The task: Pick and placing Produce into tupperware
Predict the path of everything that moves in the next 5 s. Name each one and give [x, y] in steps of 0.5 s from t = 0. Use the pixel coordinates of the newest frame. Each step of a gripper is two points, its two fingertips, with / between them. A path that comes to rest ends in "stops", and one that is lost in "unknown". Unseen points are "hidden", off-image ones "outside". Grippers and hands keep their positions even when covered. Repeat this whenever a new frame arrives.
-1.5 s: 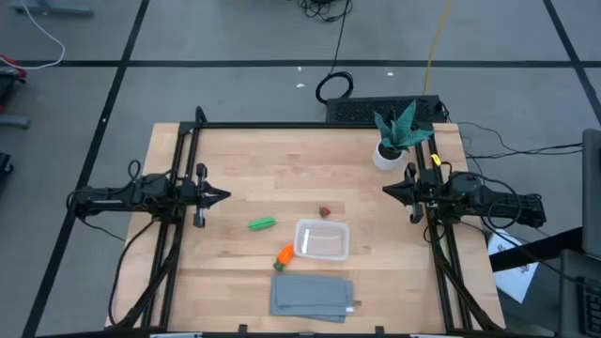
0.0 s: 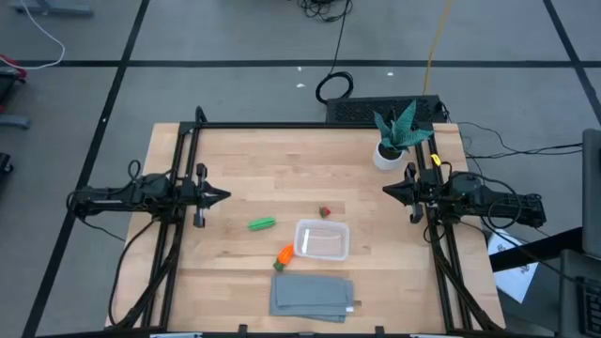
robot's right gripper: [383, 189]/[383, 189] [383, 189]/[383, 189] [383, 189]/[383, 189] [384, 188]/[384, 188] [389, 182]/[389, 182] [383, 185]/[383, 185] [375, 191]/[375, 191] [374, 190]/[374, 190] [367, 184]/[368, 182] [352, 182]/[353, 177] [338, 183]/[338, 183]

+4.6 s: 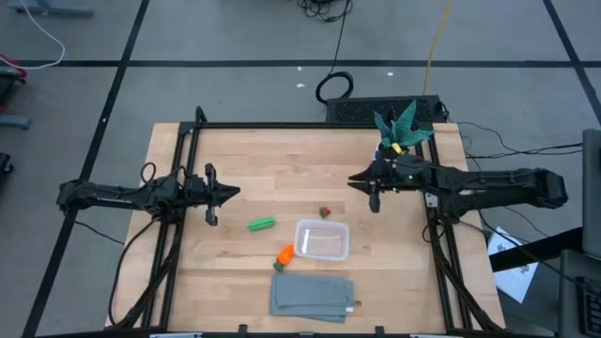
robot's right gripper: [348, 183]/[348, 179] [337, 182]/[337, 182] [336, 189]/[336, 189] [333, 194]/[333, 194] [326, 192]/[326, 192] [323, 203]/[323, 203] [324, 205]/[321, 200] [327, 213]/[319, 199] [328, 212]/[322, 198] [327, 213]/[320, 200] [328, 217]/[321, 203]

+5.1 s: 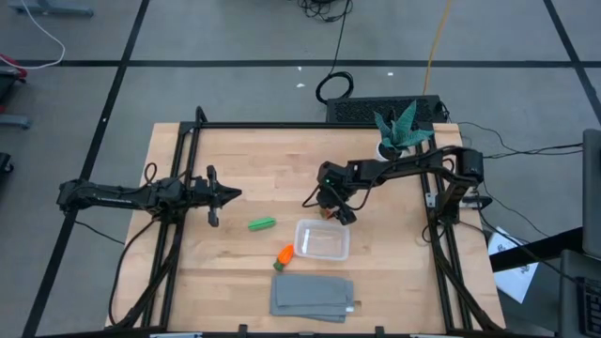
red strawberry: [324, 212] [324, 212] [324, 212] [324, 212] [324, 212] [327, 208] [319, 204] [314, 214] [311, 227] [310, 235] [310, 239]
robot's right gripper: [327, 218]/[320, 205] [327, 221]/[321, 207] [325, 221]/[319, 207] [325, 222]/[320, 210] [324, 219]/[321, 211] [328, 214]/[325, 206] [321, 209]/[317, 201] [317, 216]/[313, 208] [312, 232]/[307, 224] [315, 242]/[309, 235] [315, 245]/[309, 239]

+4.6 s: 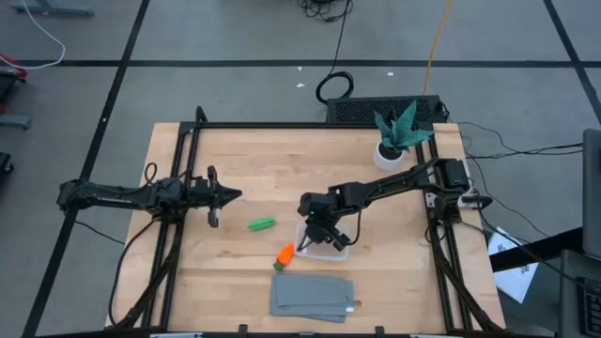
robot's right gripper: [317, 244]/[311, 237] [314, 245]/[307, 239] [314, 246]/[308, 240] [314, 246]/[307, 239] [314, 246]/[307, 239] [311, 236]/[306, 229] [306, 228]/[306, 228] [309, 185]/[309, 185] [360, 169]/[360, 169] [367, 176]/[367, 176] [372, 172]/[372, 172]

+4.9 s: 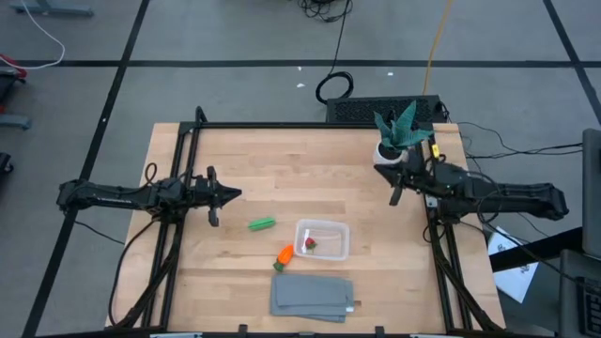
robot's left gripper: [242, 192]/[242, 193] [242, 191]/[242, 193] [242, 190]/[242, 192] [241, 190]/[241, 191] [246, 181]/[246, 183] [270, 180]/[270, 182] [276, 187]/[276, 188] [269, 204]/[269, 206] [265, 216]/[265, 217] [262, 212]/[262, 213] [262, 204]/[265, 217]
robot's right gripper: [374, 167]/[374, 167] [374, 188]/[374, 188] [372, 191]/[372, 191] stops

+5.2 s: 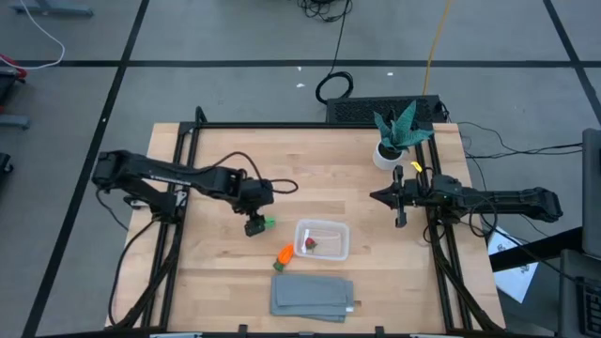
green toy cucumber: [262, 223] [262, 223] [262, 223] [262, 223] [262, 223] [262, 223] [262, 223] [261, 220] [259, 217] [261, 200] [263, 189]
robot's left gripper: [261, 206]/[264, 222] [261, 213]/[264, 230] [265, 214]/[267, 231] [265, 215]/[267, 230] [266, 216]/[268, 231] [264, 214]/[266, 229] [263, 215]/[265, 230] [263, 216]/[264, 225] [262, 214]/[262, 221] [263, 197]/[263, 205] [265, 185]/[266, 193]

